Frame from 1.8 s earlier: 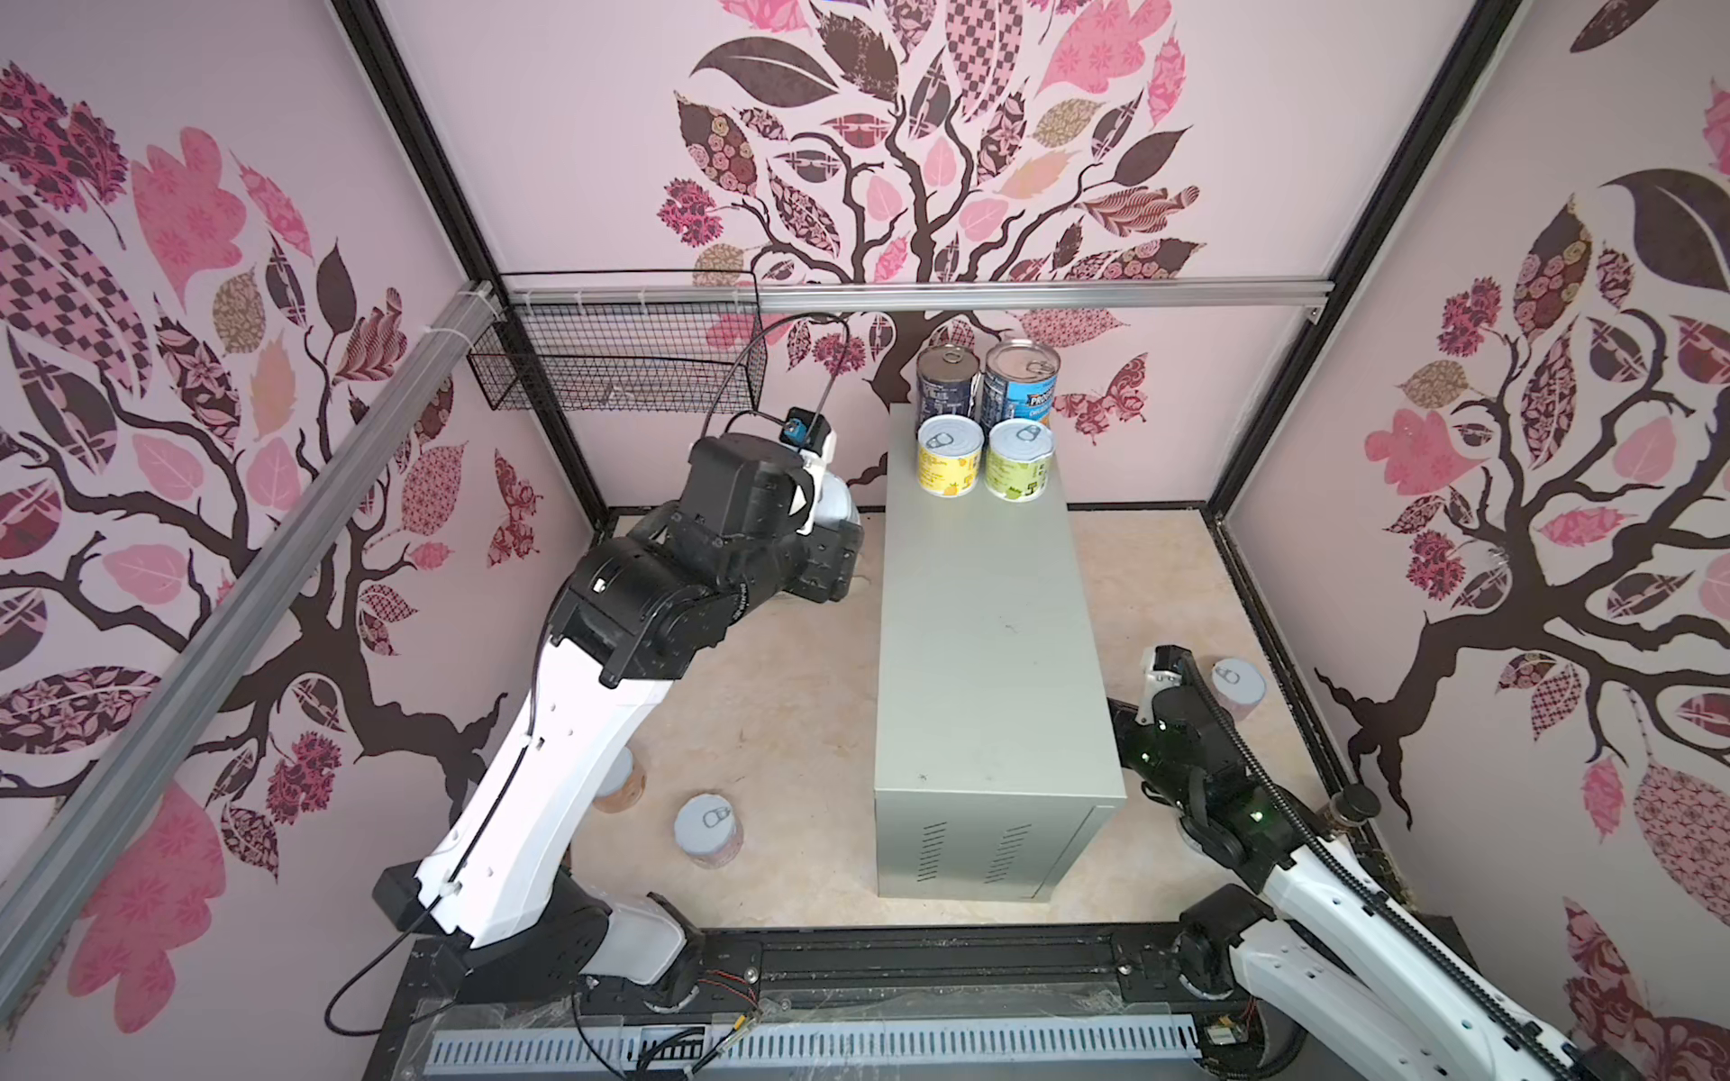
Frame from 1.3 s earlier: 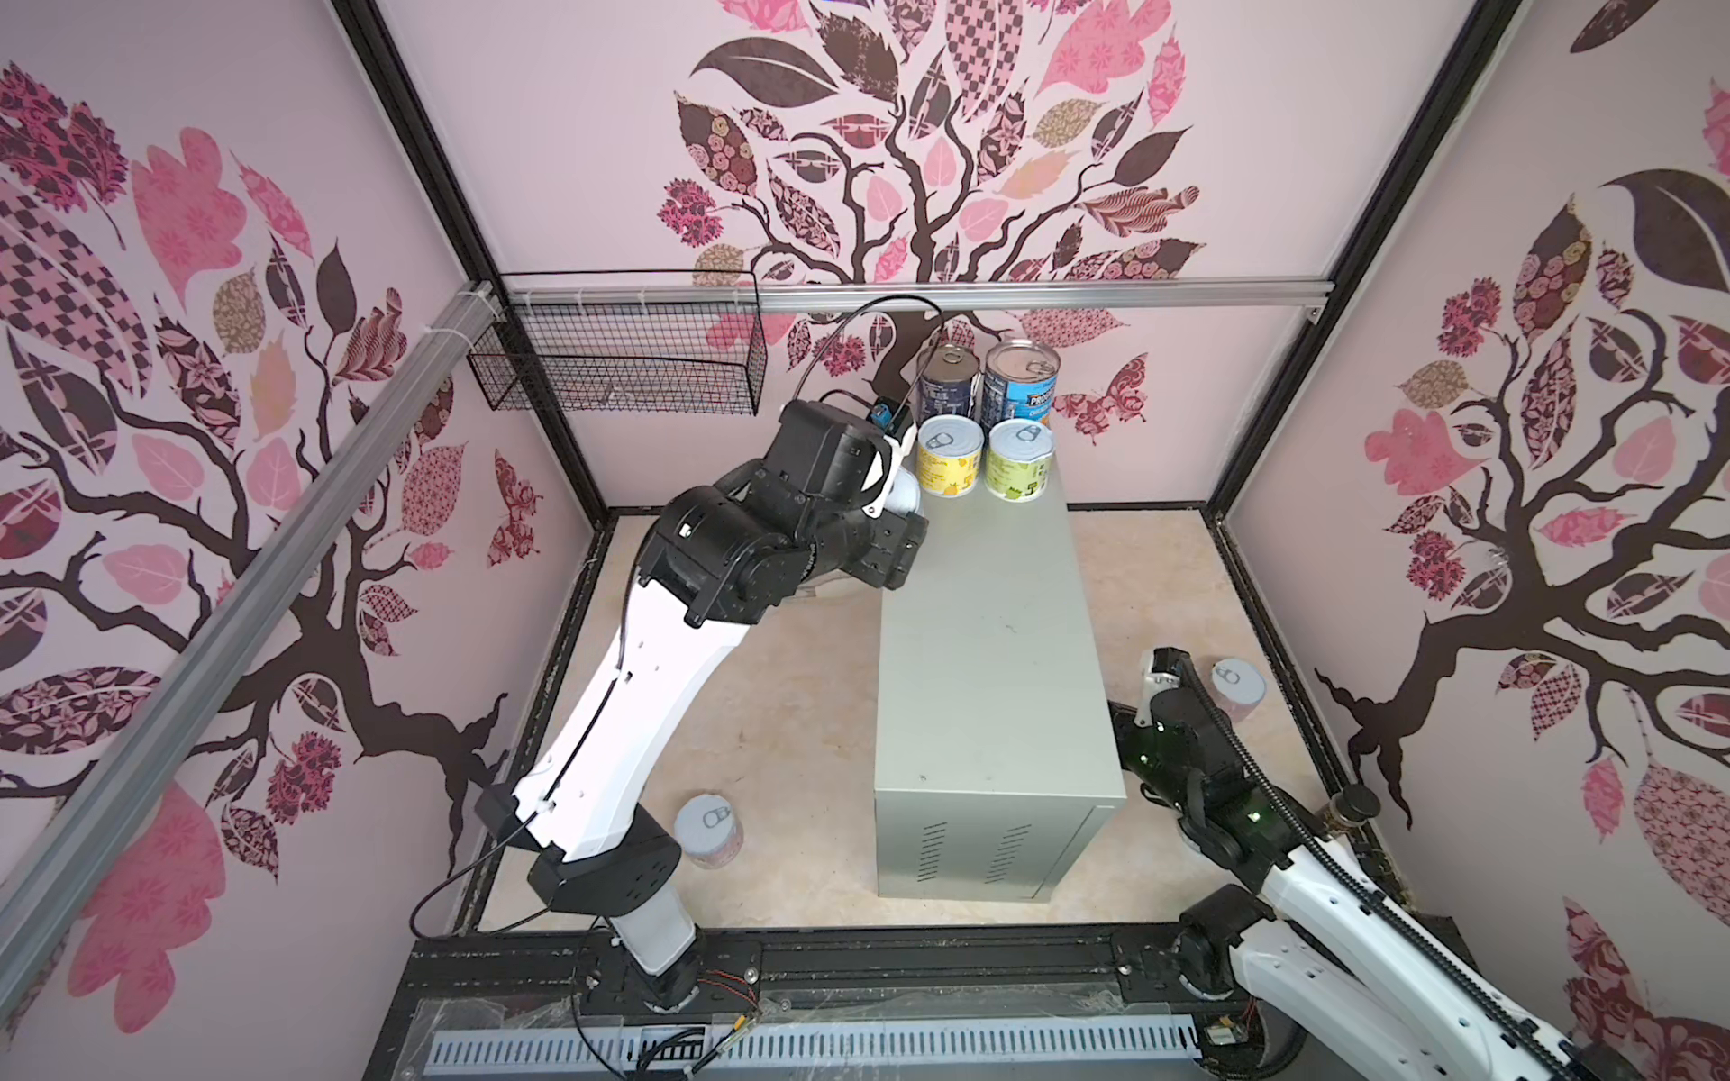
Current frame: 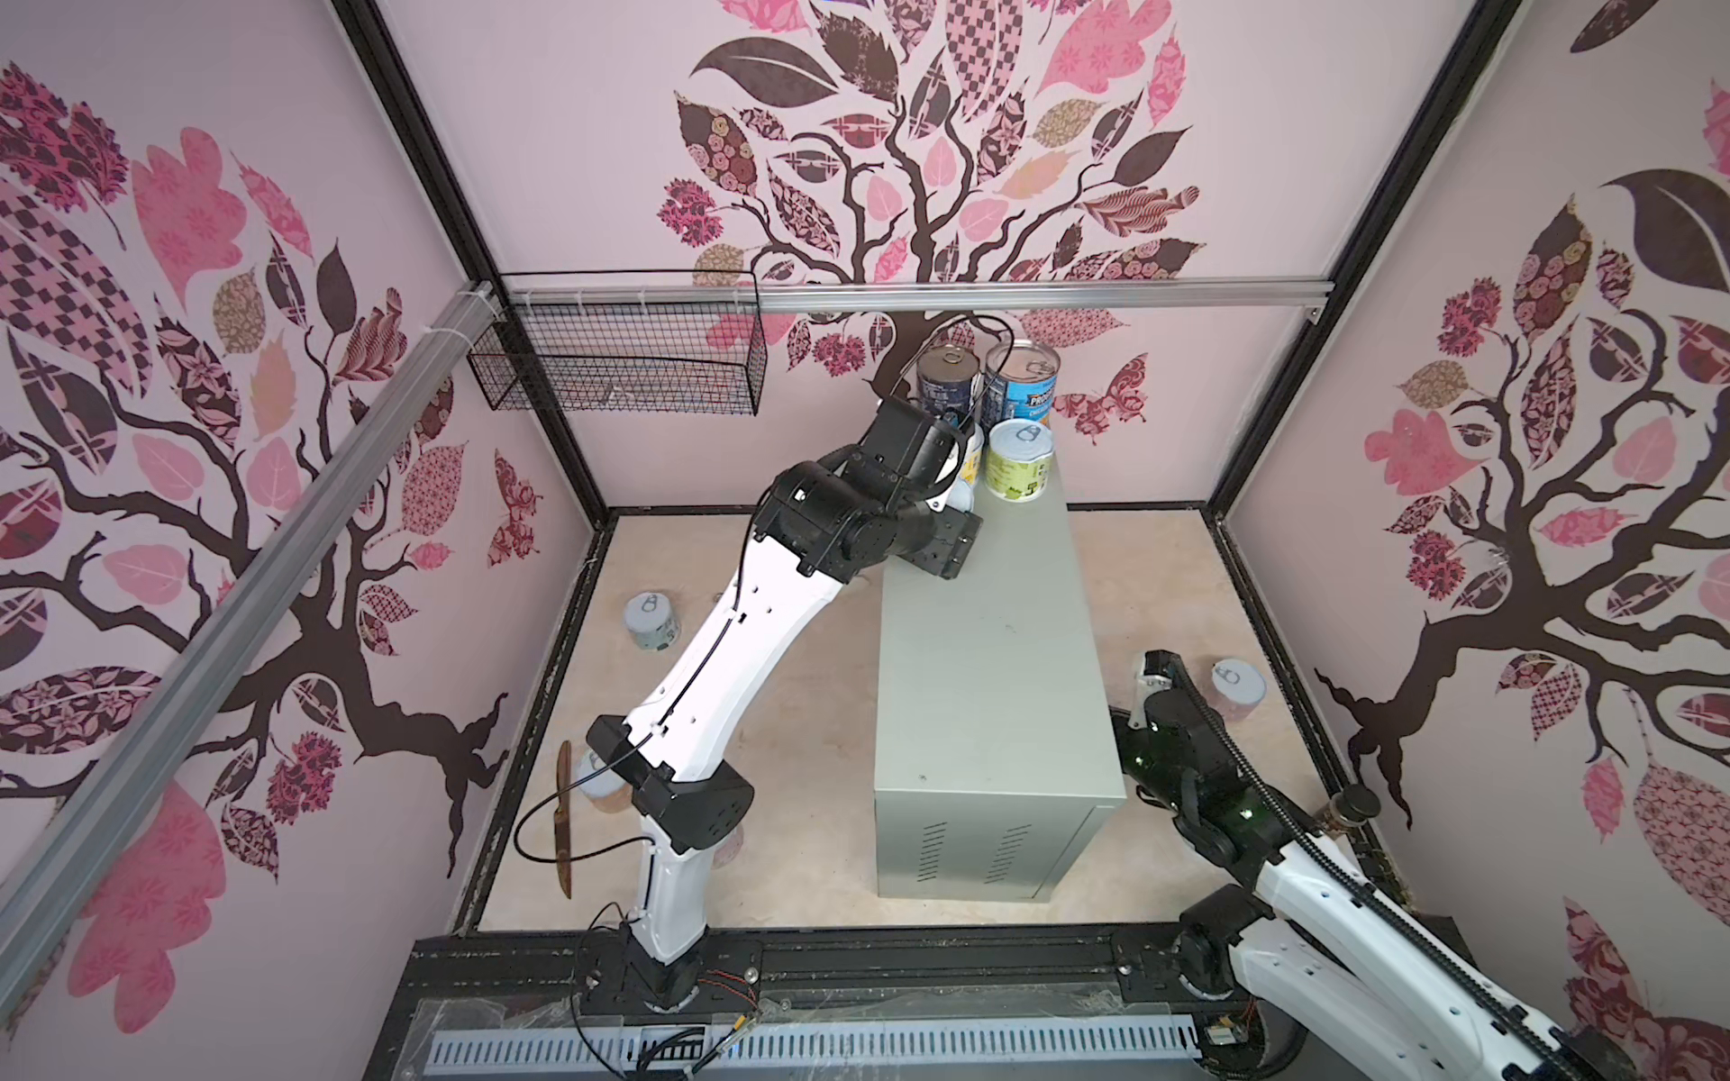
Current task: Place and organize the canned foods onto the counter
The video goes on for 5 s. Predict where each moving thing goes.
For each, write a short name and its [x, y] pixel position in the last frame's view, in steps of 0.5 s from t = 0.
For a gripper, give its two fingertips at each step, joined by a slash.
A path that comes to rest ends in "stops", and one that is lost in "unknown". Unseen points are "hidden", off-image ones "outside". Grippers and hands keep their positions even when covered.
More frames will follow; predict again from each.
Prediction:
left gripper: [919, 489]/[976, 519] [922, 484]/[981, 511] [920, 482]/[988, 509] [901, 472]/[970, 501] [841, 508]/[896, 533] [756, 617]/[814, 624] [737, 685]/[798, 692] [731, 697]/[792, 704] stops
right gripper: [1108, 759]/[1111, 708] [1108, 759]/[1111, 708] [1108, 759]/[1111, 709] [1111, 752]/[1110, 701] [1115, 728]/[1118, 678] [1117, 704]/[1141, 661] [1143, 681]/[1181, 642] [1164, 669]/[1205, 635] [1182, 660]/[1225, 631] stops

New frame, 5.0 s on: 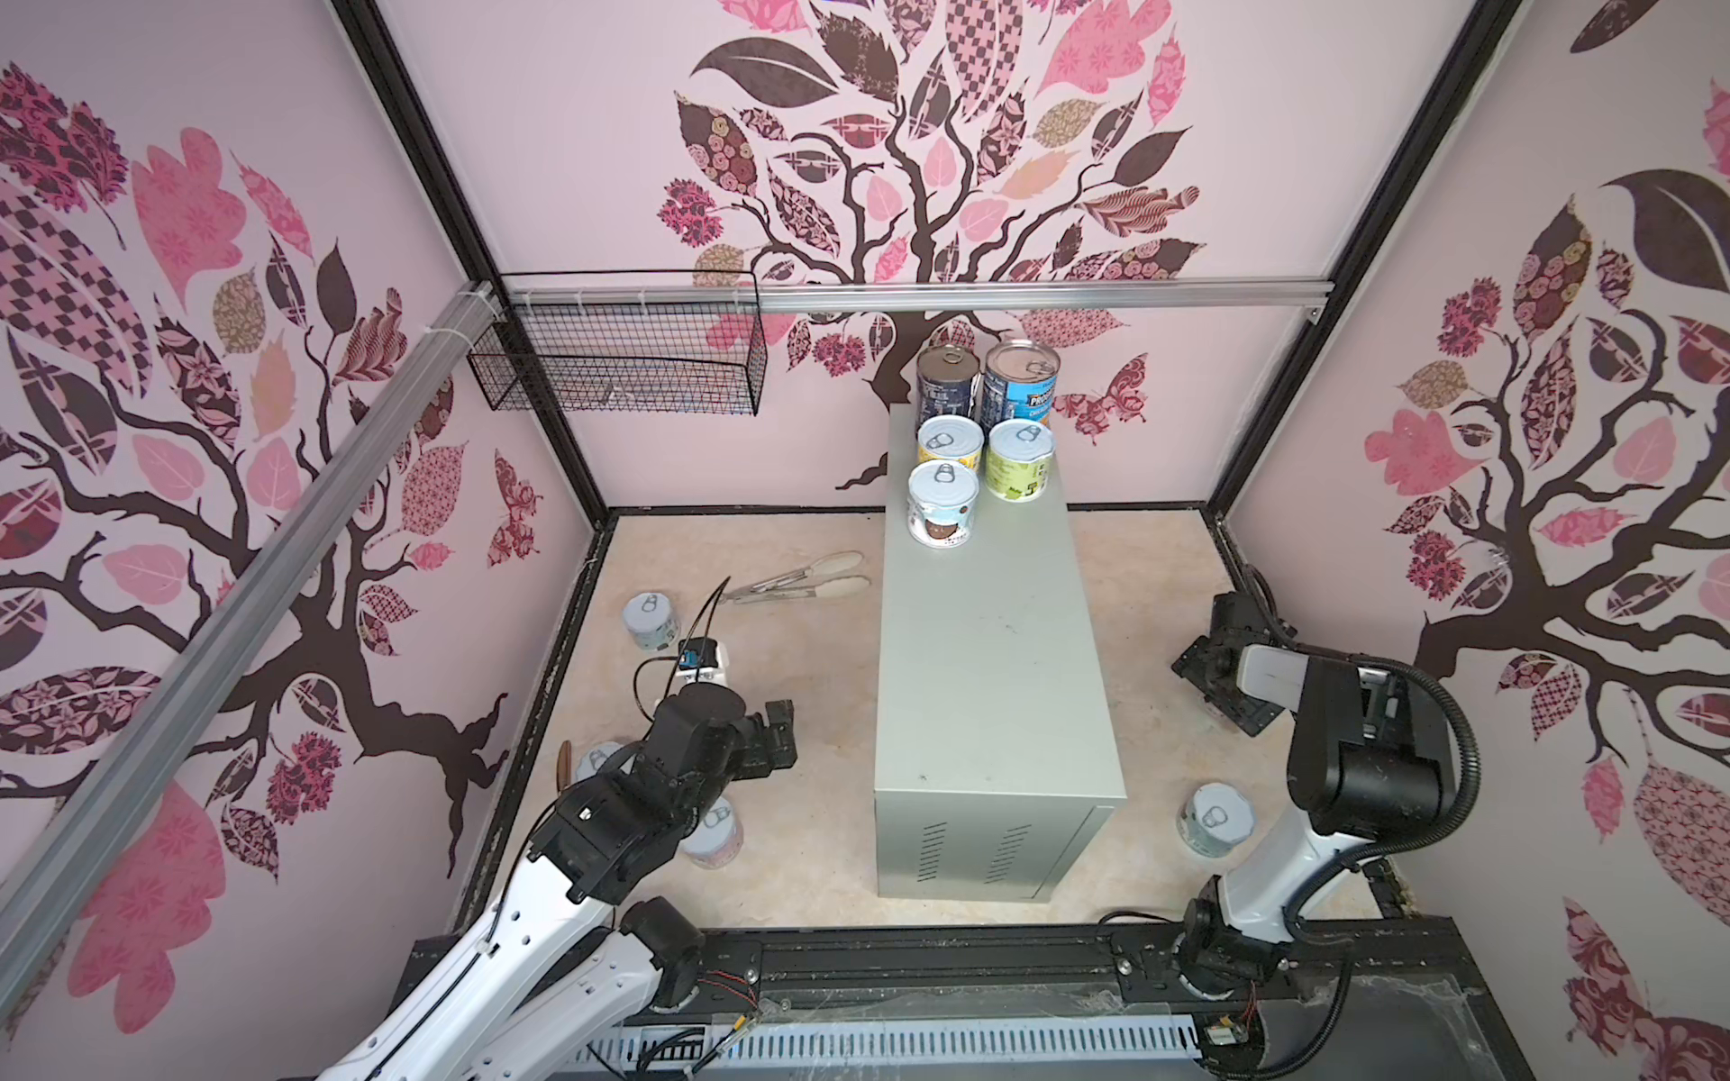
pink can: hidden hidden hidden hidden [1182, 623] [1190, 567] [1208, 526] [1107, 508] [1053, 505] [1027, 503] [1021, 503]
right gripper: [1176, 668]/[1219, 638] [1181, 665]/[1222, 638] [1181, 668]/[1220, 640] [1172, 657]/[1209, 628] [1154, 616]/[1193, 582] [1165, 564]/[1208, 527] [1179, 537]/[1227, 492] [1071, 530]/[1111, 484] [1020, 528]/[1055, 486] [994, 521]/[1042, 482] [999, 510]/[1047, 476]

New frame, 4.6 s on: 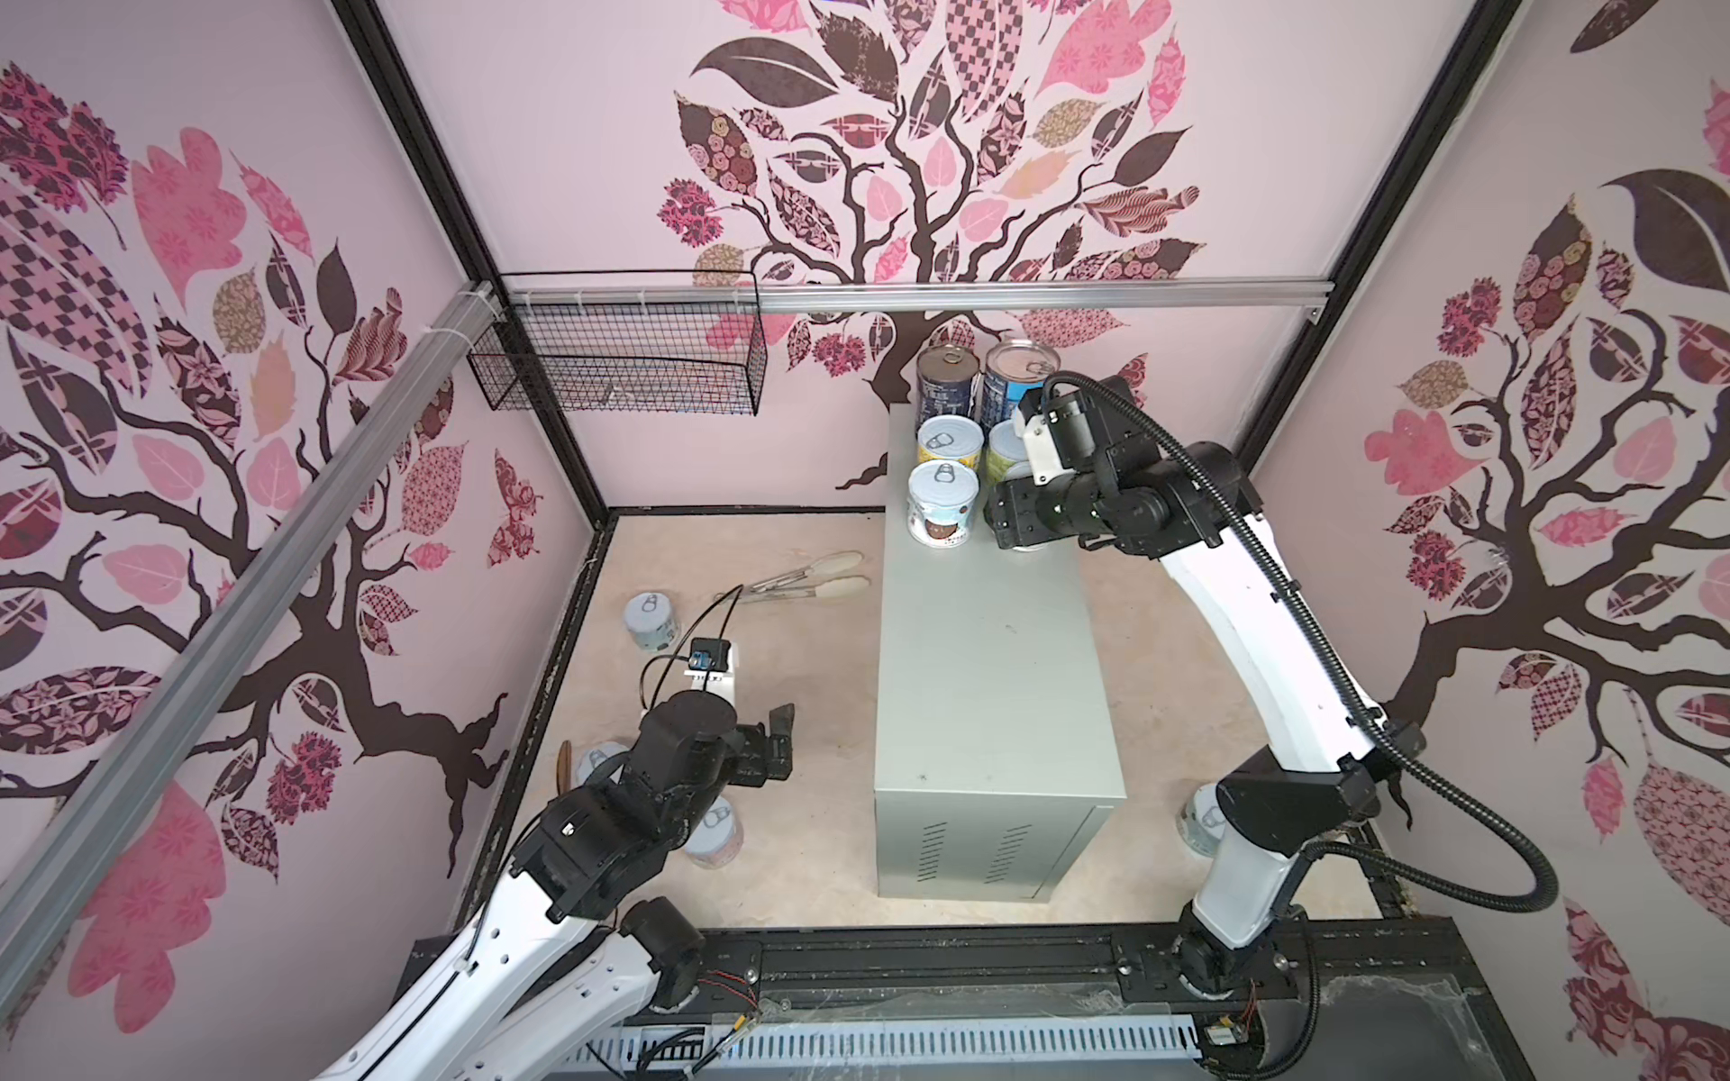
left gripper: [727, 700]/[789, 705] [725, 699]/[788, 704] [723, 698]/[787, 703] [719, 697]/[784, 703] [714, 697]/[782, 704] [714, 696]/[784, 704] [712, 695]/[782, 700] [708, 692]/[766, 699] [704, 690]/[757, 709] [717, 702]/[764, 726] [729, 729]/[774, 753]
right gripper: [989, 519]/[1041, 481] [1002, 507]/[1049, 475] [1014, 496]/[1057, 469] [1033, 514]/[1072, 492] [1041, 547]/[1078, 529] [1026, 539]/[1061, 522] [1019, 535]/[1054, 519] [1034, 549]/[1070, 537] [1095, 616]/[1138, 617] [1113, 676]/[1155, 683] [1108, 702]/[1144, 710]

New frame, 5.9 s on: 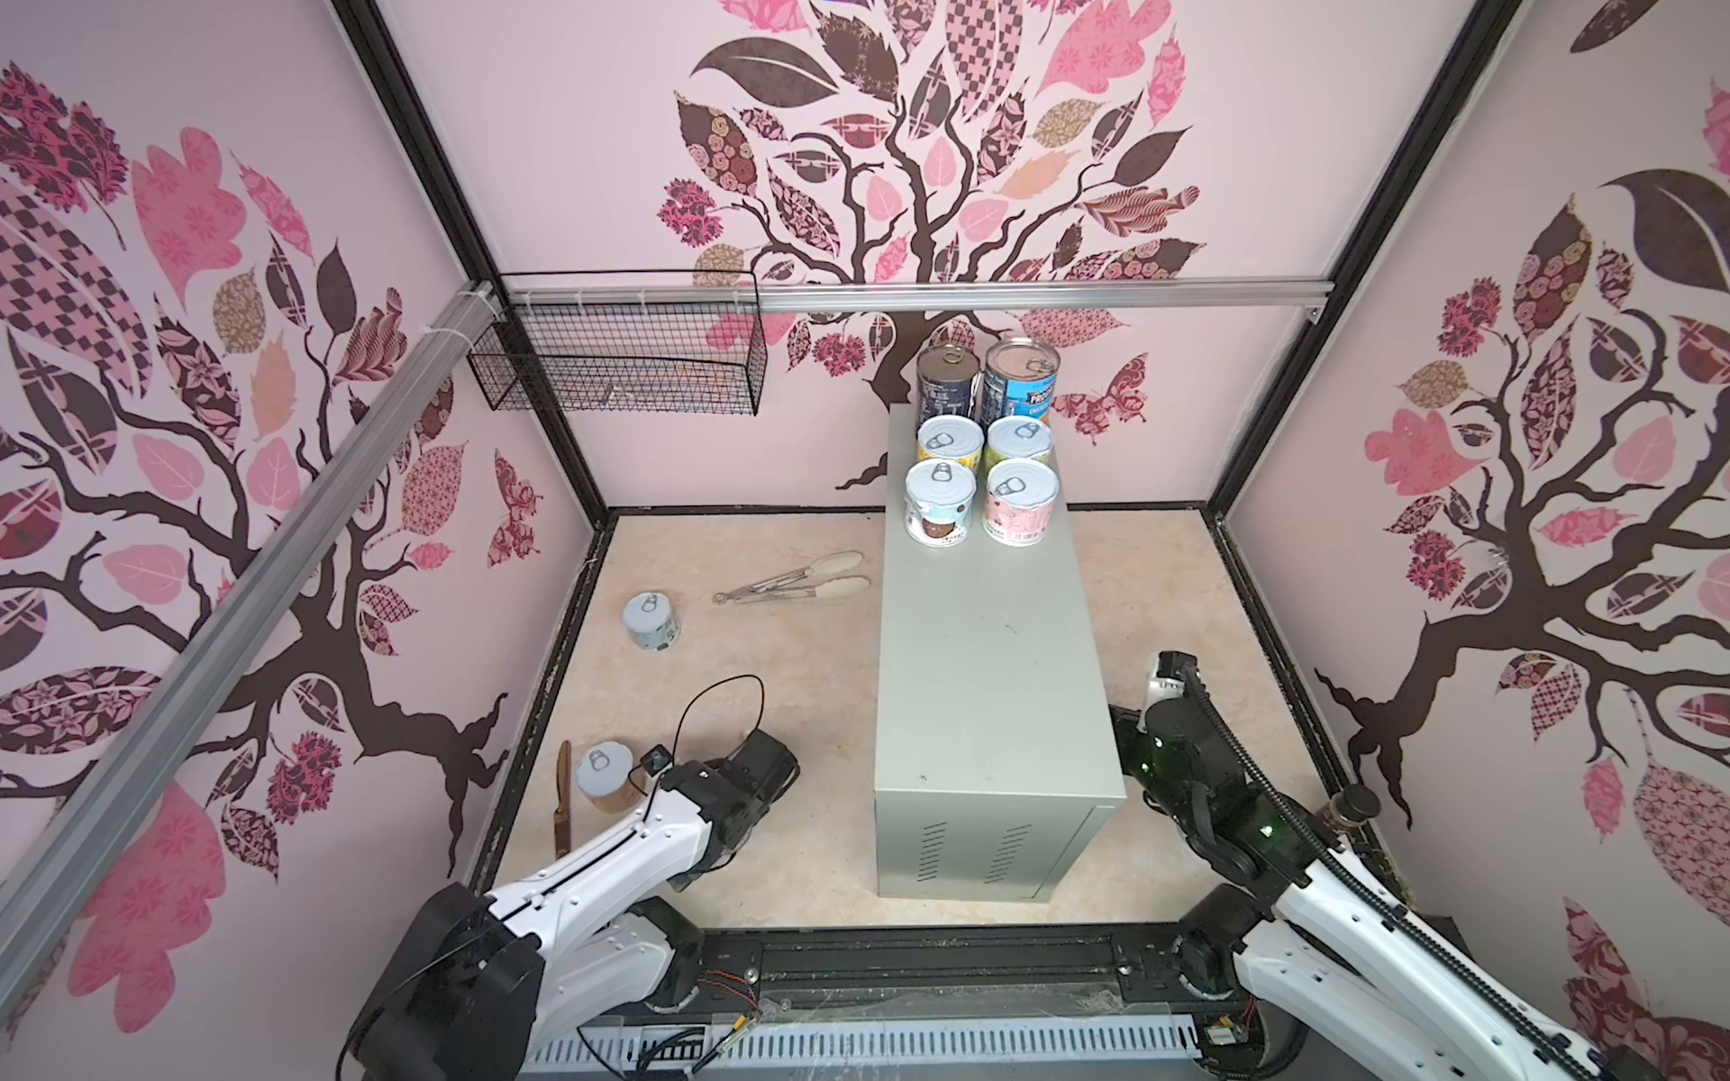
left gripper: [738, 757]/[787, 781] [768, 765]/[816, 789] [757, 749]/[804, 773] [732, 715]/[780, 737] [717, 653]/[773, 668] [766, 601]/[827, 613] [828, 578]/[891, 595] [889, 555]/[955, 577] [914, 536]/[989, 563] [900, 530]/[972, 553] [876, 548]/[930, 568]
right gripper: [1108, 711]/[1138, 716] [1108, 711]/[1138, 716] [1108, 712]/[1138, 716] [1108, 711]/[1139, 712] [1103, 687]/[1146, 686] [1095, 634]/[1158, 642] [1096, 629]/[1163, 636] [1097, 624]/[1168, 629] [1101, 623]/[1176, 631] [1099, 624]/[1173, 627] [1074, 611]/[1144, 602]

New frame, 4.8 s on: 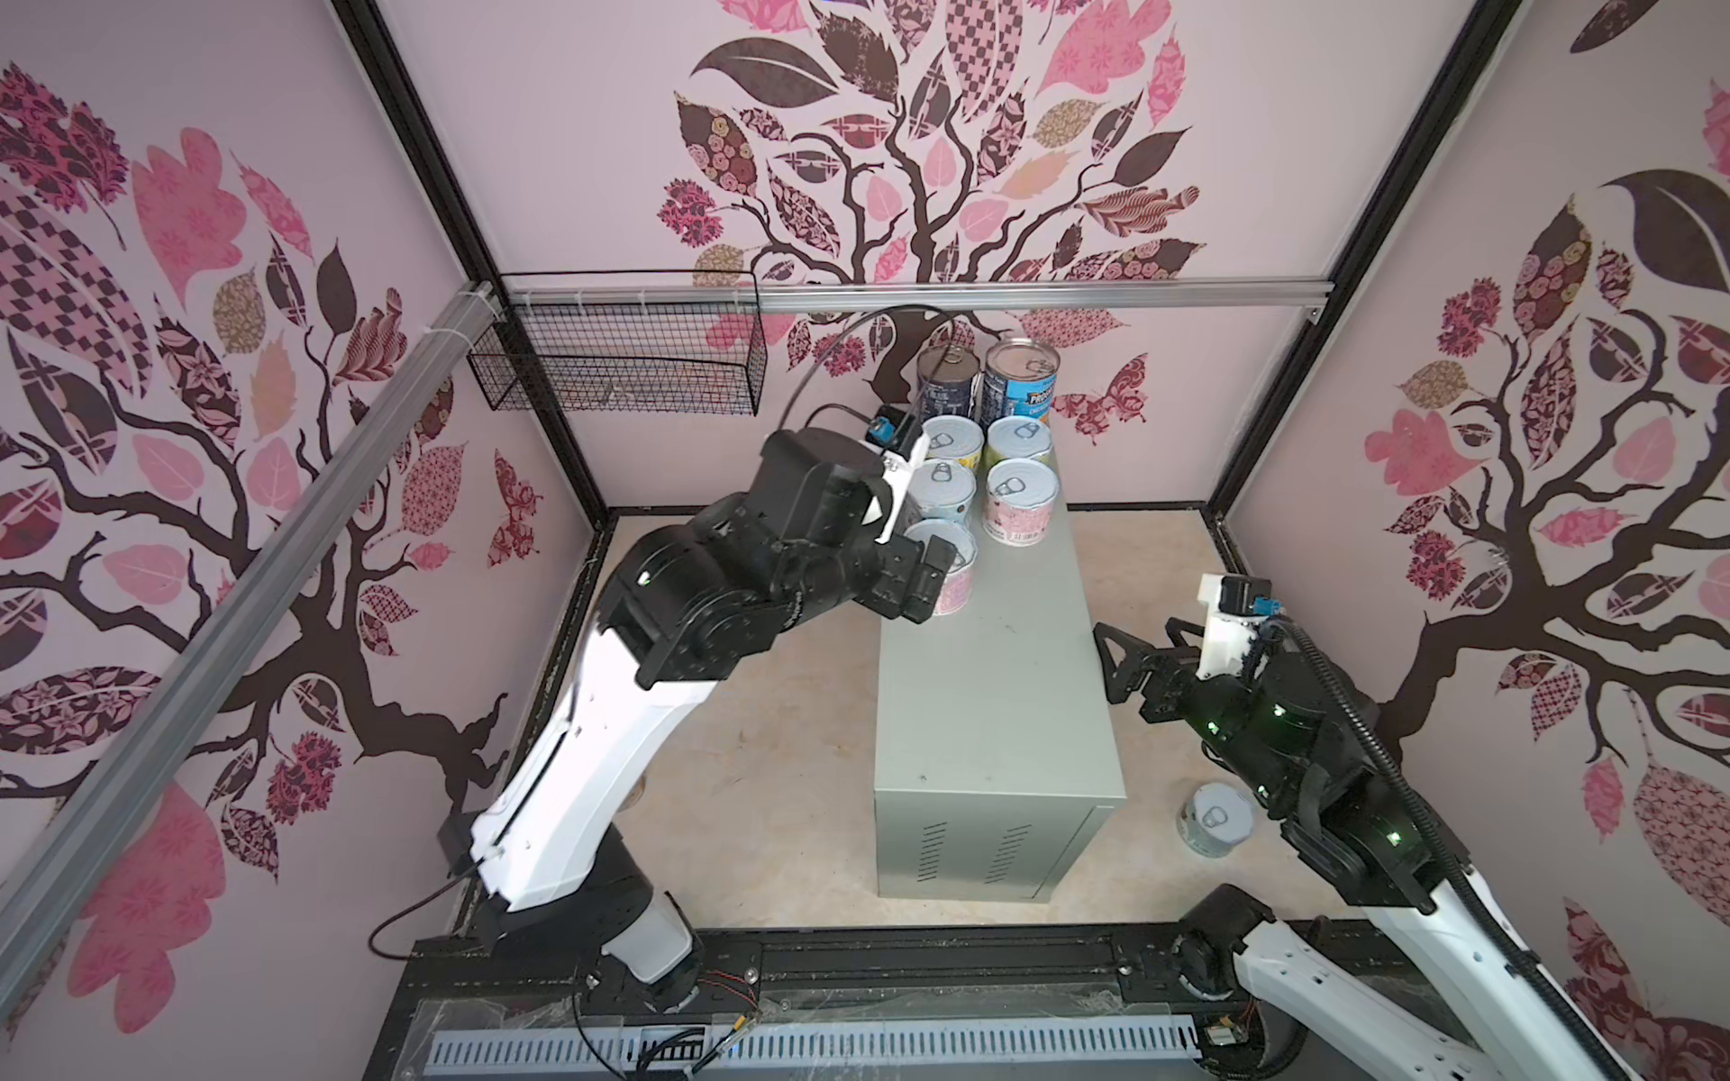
left gripper: [889, 527]/[951, 546] [857, 578]/[898, 600] [870, 573]/[905, 595] [877, 564]/[908, 586] [872, 556]/[902, 578] [857, 557]/[890, 576] [777, 583]/[831, 588] [731, 632]/[782, 640] [716, 665]/[762, 683] [730, 681]/[778, 697] [735, 689]/[787, 700]
right gripper: [1095, 624]/[1168, 622] [1043, 592]/[1108, 573] [1006, 584]/[1065, 562] [985, 566]/[1042, 546] [973, 552]/[1031, 535] [981, 557]/[1044, 538] [1049, 580]/[1118, 564] [1120, 643]/[1178, 626] [1136, 730]/[1159, 688] [1162, 749]/[1206, 719] [1171, 768]/[1219, 751]

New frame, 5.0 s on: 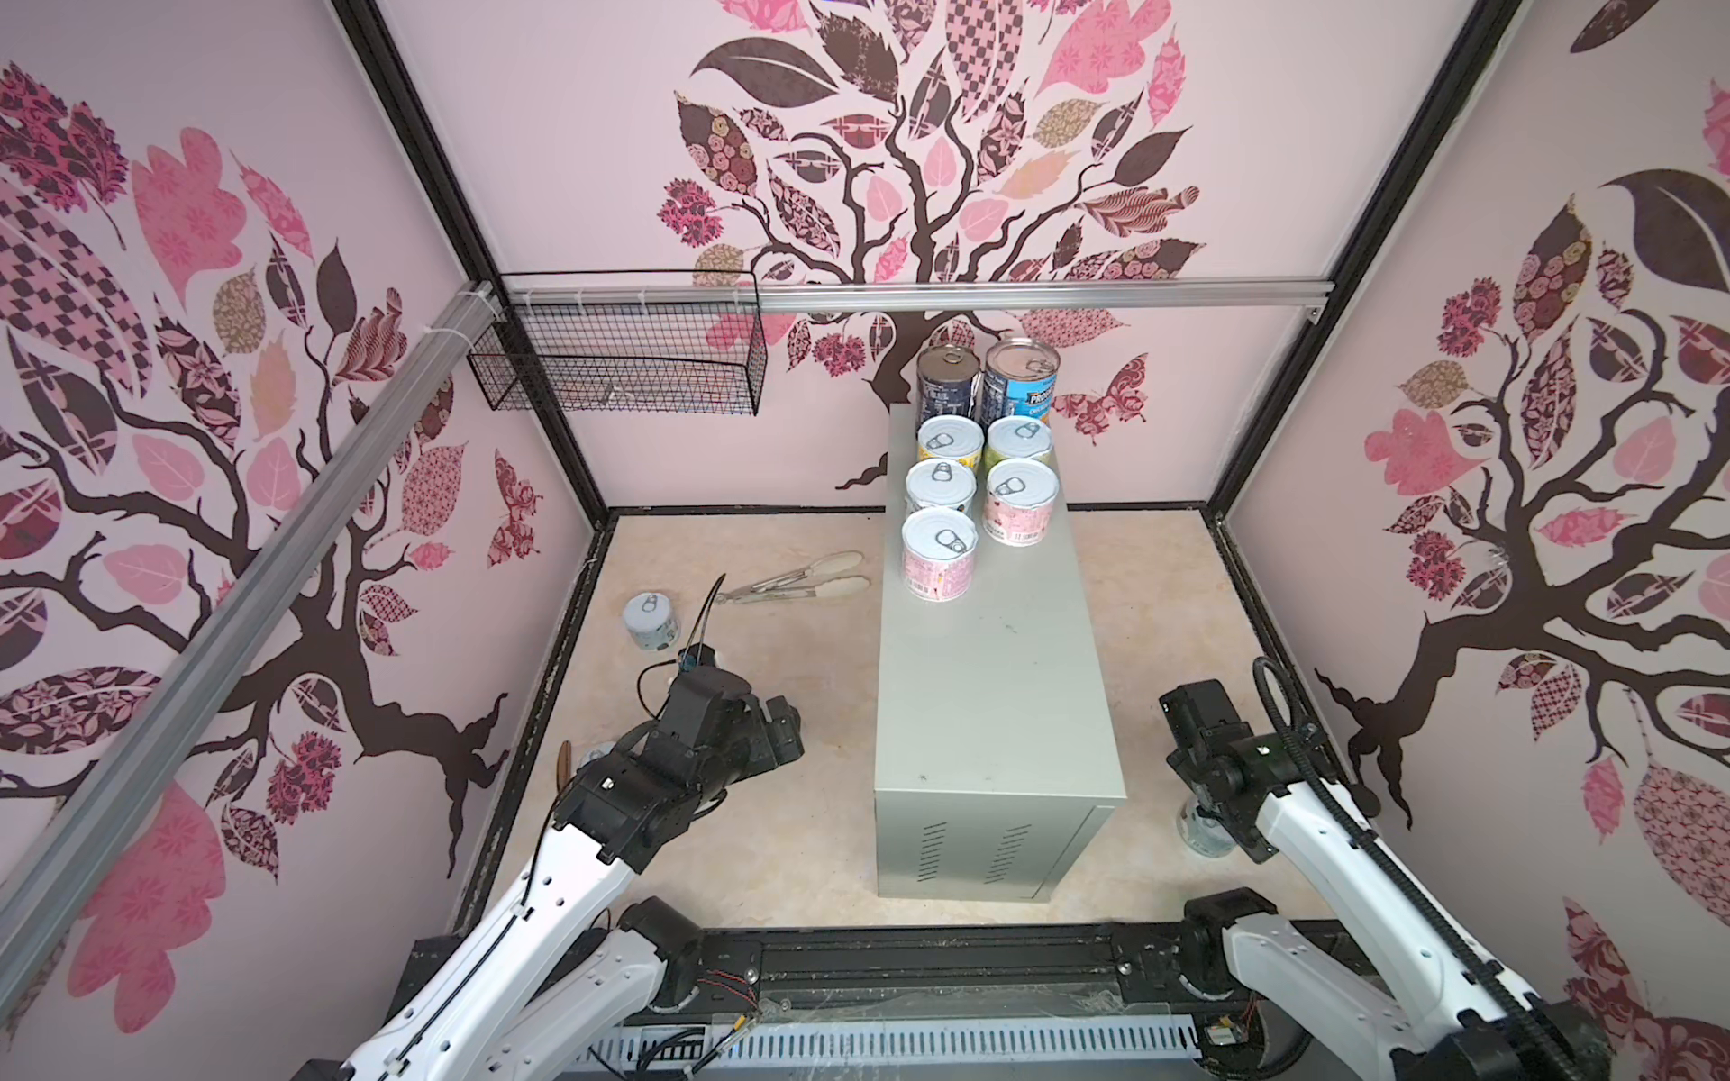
pale teal can: [1214, 819] [1208, 816] [1176, 781] [1143, 759] hidden hidden hidden hidden [1146, 665] [1161, 632] [1158, 580]
left gripper: [735, 689]/[787, 700] [741, 692]/[792, 703] [738, 692]/[789, 703] [738, 692]/[789, 703] [738, 692]/[789, 703] [739, 693]/[791, 704] [741, 695]/[792, 705] [738, 697]/[792, 708] [727, 704]/[783, 712] [707, 691]/[768, 699] [696, 680]/[762, 686]
right gripper: [1171, 768]/[1219, 751] [1160, 781]/[1216, 768] [1133, 750]/[1184, 742] [1112, 733]/[1148, 715] [1103, 736]/[1134, 711] [1101, 742]/[1131, 714] [1100, 749]/[1127, 716] [1107, 733]/[1116, 691] [1108, 691]/[1133, 652] [1119, 643]/[1165, 610] [1111, 593]/[1165, 558]

